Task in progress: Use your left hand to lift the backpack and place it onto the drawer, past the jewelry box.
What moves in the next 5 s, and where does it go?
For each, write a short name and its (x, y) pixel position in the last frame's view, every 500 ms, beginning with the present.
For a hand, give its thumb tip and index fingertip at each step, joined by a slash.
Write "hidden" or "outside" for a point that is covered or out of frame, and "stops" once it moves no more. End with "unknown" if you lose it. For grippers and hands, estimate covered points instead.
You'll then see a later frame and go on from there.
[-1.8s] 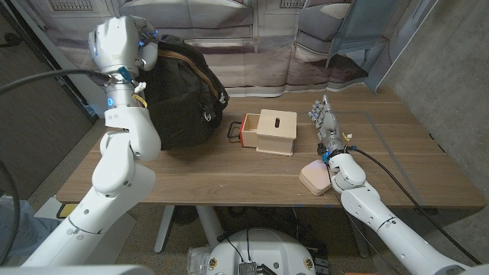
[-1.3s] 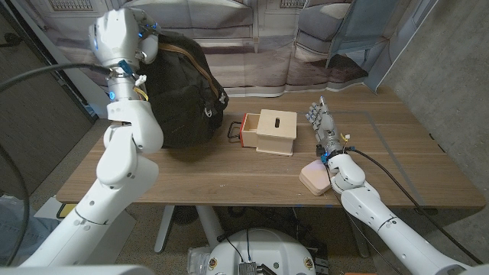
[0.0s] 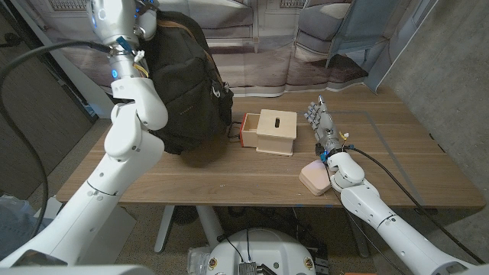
black backpack: (185, 82) (186, 77) (187, 71) (192, 64) (198, 58) (205, 53) (212, 49) (219, 45) (227, 42) (236, 42) (244, 41)
left robot hand: (139, 31)/(151, 11) (140, 20)/(152, 6) (141, 9)/(152, 1) outside outside outside outside outside outside outside outside
right robot hand: (320, 95)/(312, 103) (320, 95)/(312, 103) (320, 95)/(312, 103) (321, 97)/(313, 104) (323, 97)/(314, 105) (325, 97)/(316, 105) (328, 98)/(319, 105) (330, 98)/(321, 106) (333, 99)/(324, 106) (335, 99)/(326, 106) (337, 99)/(328, 106)

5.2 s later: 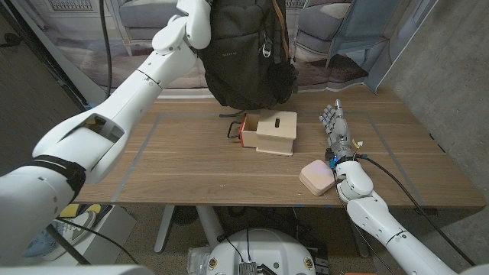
black backpack: (248, 41) (248, 38) (248, 36) (254, 37) (262, 37) (262, 40) (264, 43) (270, 50) (272, 60) (277, 72) (280, 81)
left robot hand: outside outside outside outside outside outside outside outside outside (291, 17)/(297, 14) (294, 34)/(302, 32)

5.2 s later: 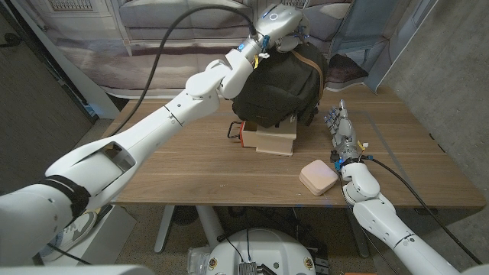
black backpack: (281, 85) (282, 95) (283, 103) (284, 109) (284, 116) (284, 121) (284, 123) stops
left robot hand: (296, 41)/(303, 39) (300, 57)/(307, 58) (303, 71)/(310, 73) (305, 82)/(311, 87) (304, 95)/(312, 100) (303, 109)/(311, 113) (302, 119)/(309, 123) (300, 127)/(308, 131) (299, 133)/(306, 136) (299, 136)/(306, 140) (300, 137)/(307, 141)

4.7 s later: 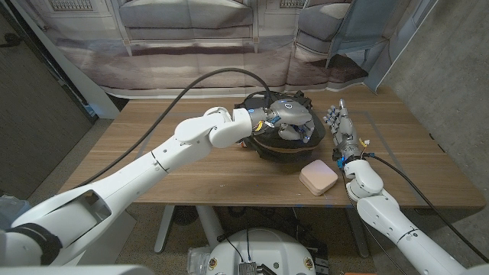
left robot hand: (299, 137)/(306, 141) (300, 137)/(308, 141) (302, 140)/(311, 141) (304, 146)/(314, 141) (306, 150)/(316, 140) (308, 147)/(319, 135) (310, 143)/(321, 128) (312, 138)/(324, 121) (314, 130)/(326, 109) (320, 123)/(329, 100) (323, 117)/(332, 93)

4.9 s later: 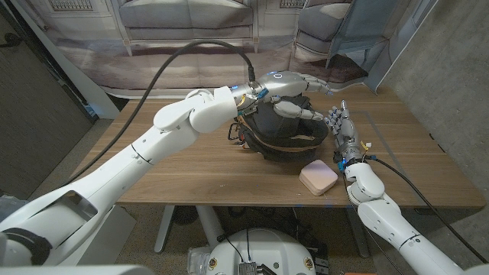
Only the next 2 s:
left robot hand: (323, 118)/(332, 94) (323, 112)/(330, 89) (321, 108)/(323, 96) (325, 133)/(328, 129) (327, 140)/(329, 135)
right robot hand: (344, 101)/(335, 108) (344, 102)/(335, 108) (341, 104)/(332, 112) (329, 118)/(322, 126) (327, 118)/(319, 128)

